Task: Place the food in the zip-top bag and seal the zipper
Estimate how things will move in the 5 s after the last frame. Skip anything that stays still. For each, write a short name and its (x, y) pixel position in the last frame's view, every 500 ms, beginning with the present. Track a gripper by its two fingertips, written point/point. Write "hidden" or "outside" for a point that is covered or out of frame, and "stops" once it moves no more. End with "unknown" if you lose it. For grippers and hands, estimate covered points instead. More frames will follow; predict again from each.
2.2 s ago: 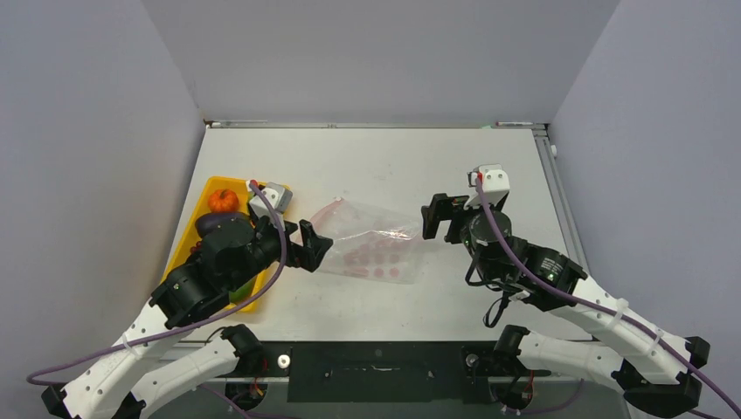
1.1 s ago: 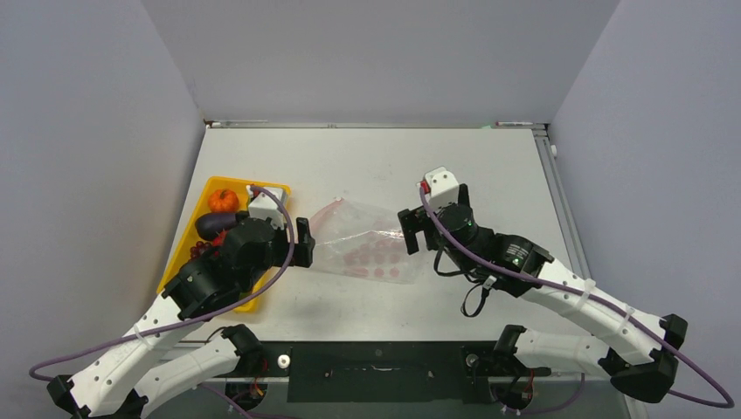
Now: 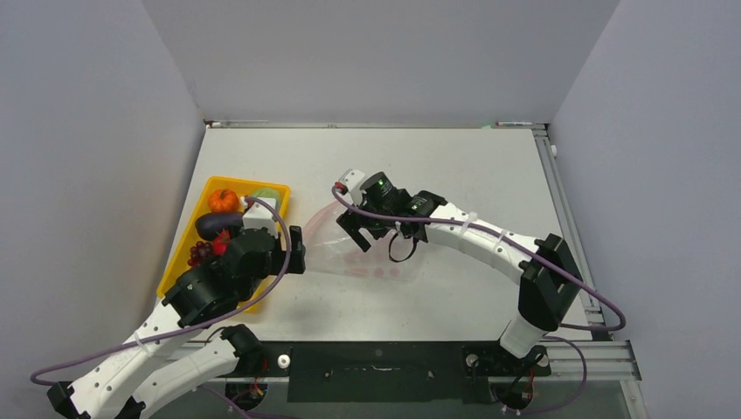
clear zip-top bag with pink dots: (365, 242) (363, 244) (361, 245) (360, 246) (365, 245) (370, 243) (372, 242) (375, 251) (380, 266) (378, 269) (376, 271)
robot's left gripper: (265, 245)/(302, 247) (264, 245)/(301, 248) (263, 246)/(300, 249) (264, 246)/(300, 249) (264, 246)/(300, 249) (263, 244)/(298, 244) (273, 240)/(305, 237) (279, 241)/(304, 233) (295, 246)/(313, 238) (305, 258)/(317, 251) (311, 268)/(319, 262)
robot's right gripper: (355, 238)/(377, 214) (353, 241)/(373, 219) (357, 244)/(371, 228) (367, 245)/(367, 245) (373, 244)/(374, 244) (388, 241)/(388, 240) (394, 239)/(395, 239) (395, 249)/(396, 248) (402, 263)/(402, 263) (403, 270)/(403, 270) (398, 268)/(398, 267)

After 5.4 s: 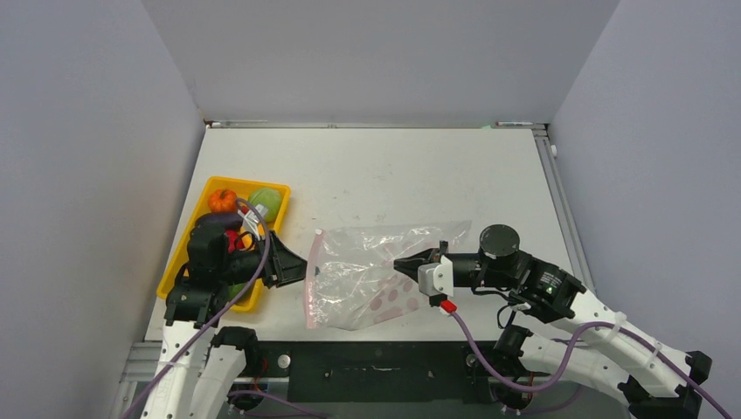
clear zip-top bag with pink dots: (375, 273) (369, 273) (359, 267) (322, 249) (287, 235) (254, 238) (221, 240) (202, 243) stops
robot's left gripper: (316, 272)/(319, 269) (319, 274)/(319, 274) (316, 273)/(316, 273) (300, 254)/(300, 254) (266, 238)/(266, 238) (226, 229)/(226, 229) (201, 229)/(201, 229) (188, 233)/(188, 233) (186, 234)/(186, 234) stops
robot's right gripper: (392, 265)/(392, 264) (385, 266)/(385, 265) (386, 264)/(387, 255) (382, 262)/(388, 235) (368, 249)/(388, 216) (343, 239)/(368, 213) (304, 233)/(333, 216) (275, 242)/(300, 233) (262, 244)/(281, 239) (254, 244)/(268, 241) (258, 246)/(267, 243)

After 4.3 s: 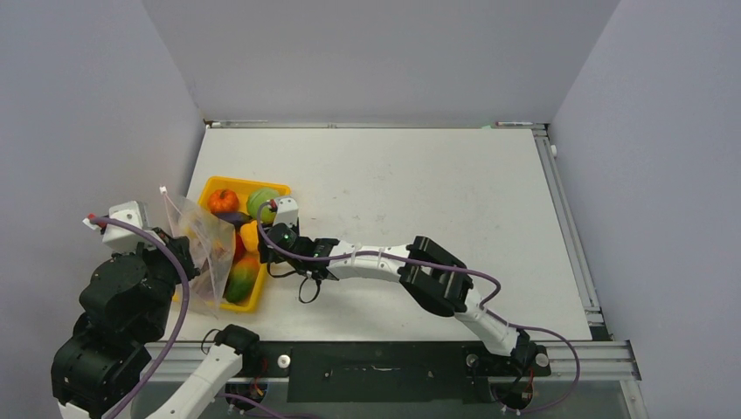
clear zip-top bag with pink dots: (201, 245) (201, 246) (201, 247) (201, 248) (208, 247) (225, 244) (247, 239) (260, 236) (265, 237) stops
yellow tray of toy food: (226, 243) (227, 243) (227, 243) (242, 245) (284, 245) (330, 238) (374, 229) (395, 225) stops
green toy cabbage: (265, 204) (264, 203) (263, 202) (266, 201) (291, 198) (336, 193) (385, 187) (407, 184) stops
robot's left gripper: (185, 237)/(185, 237) (184, 238)/(184, 238) (183, 238)/(183, 238) (183, 238)/(183, 238) (188, 236)/(188, 236) (209, 230)/(209, 230) (233, 224)/(233, 224) (248, 219)/(248, 219) (252, 224)/(252, 224) (257, 228)/(257, 228) (260, 230)/(260, 230)
robot's right gripper: (257, 246)/(272, 242) (255, 246)/(268, 242) (260, 243)/(267, 242) (276, 236)/(282, 235) (324, 225)/(327, 224) (365, 223)/(368, 222) (417, 217)/(420, 217) (434, 219)/(441, 218) (410, 206)/(425, 204) (359, 220)/(374, 216) (345, 242)/(360, 237)

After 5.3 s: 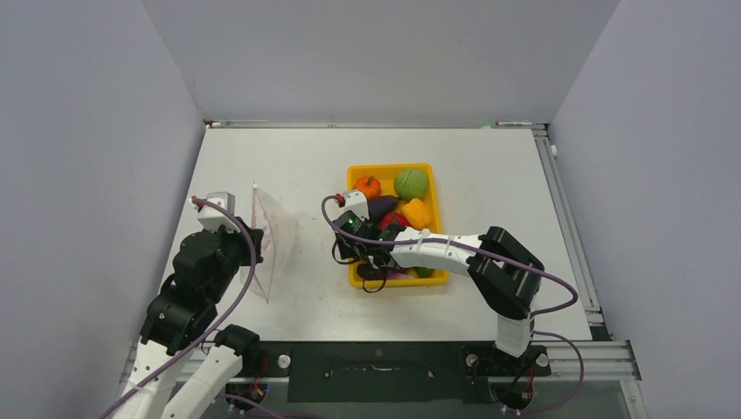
clear zip-top bag with pink dots: (270, 241) (271, 240) (271, 239) (273, 238) (276, 237) (301, 238) (314, 240) stops
yellow tray of toy food: (398, 225) (413, 222) (430, 218) (445, 215) stops
green toy cabbage: (411, 184) (424, 181) (439, 178) (452, 175) stops
robot's left gripper: (261, 230)/(261, 230) (262, 230)/(262, 230) (267, 230)/(267, 230) (272, 230)/(272, 230) (282, 232)/(282, 232) (306, 235)/(306, 235) (318, 232)/(318, 232) (319, 233)/(319, 233) (315, 237)/(316, 237) (309, 241)/(313, 241) (309, 249)/(312, 249)
robot's right gripper: (344, 244)/(357, 241) (352, 240)/(356, 239) (385, 234)/(388, 233) (401, 233)/(407, 233) (384, 216)/(400, 213) (346, 231)/(362, 226) (331, 241)/(346, 235) (329, 239)/(340, 235) (333, 236)/(334, 236) stops

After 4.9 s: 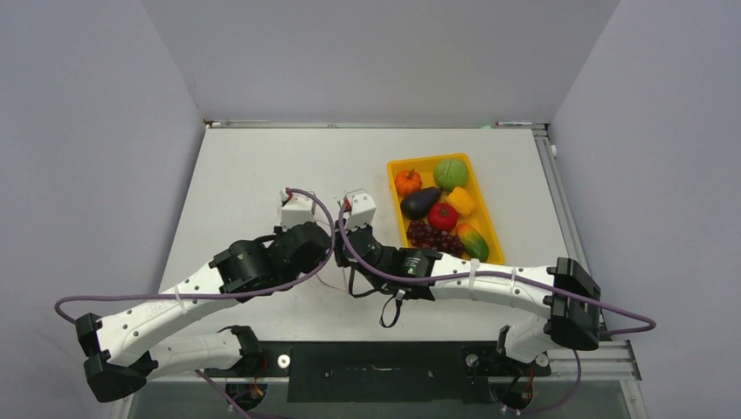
clear zip-top bag with pink dots: (317, 242) (313, 242) (316, 245) (315, 246) (313, 246) (311, 241) (309, 234) (311, 226) (320, 221) stops
robot's left gripper: (309, 248)/(312, 248) (311, 253)/(315, 254) (309, 255)/(315, 255) (307, 252)/(314, 252) (305, 249)/(305, 249) (289, 237)/(289, 237) (286, 236)/(286, 236) (295, 233)/(295, 233) (310, 229)/(310, 229) (313, 222)/(313, 222) (310, 222)/(310, 222)
robot's right gripper: (331, 238)/(332, 238) (332, 238)/(332, 238) (330, 242)/(330, 242) (327, 246)/(328, 246) (329, 245)/(329, 245) (347, 244)/(348, 244) (343, 235)/(343, 235) (353, 230)/(354, 230) (362, 223)/(366, 222) (356, 219)/(365, 216) (354, 210)/(371, 205)

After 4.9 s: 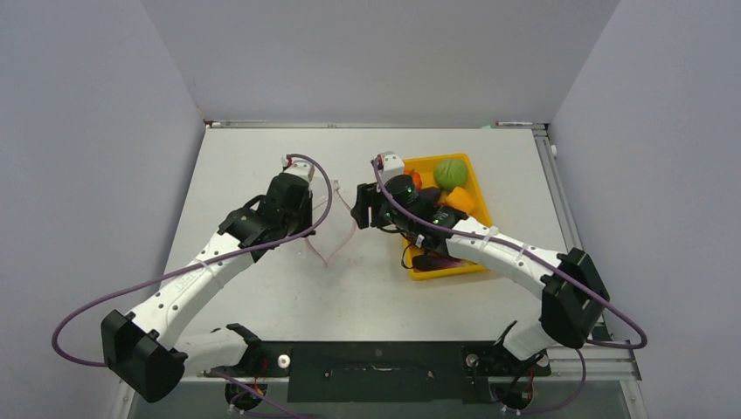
green toy cabbage: (452, 175) (452, 175) (452, 175) (452, 175) (452, 175) (452, 175) hidden hidden hidden (405, 185) (372, 218)
robot's right gripper: (353, 211)/(371, 206) (388, 189)/(414, 185) (428, 172)/(461, 174) (438, 163)/(468, 168) (436, 164)/(465, 167) (439, 165)/(467, 169) (447, 167)/(458, 168) (449, 167)/(457, 168) (437, 157)/(448, 157) (406, 178)/(416, 176) (370, 217)/(379, 212)

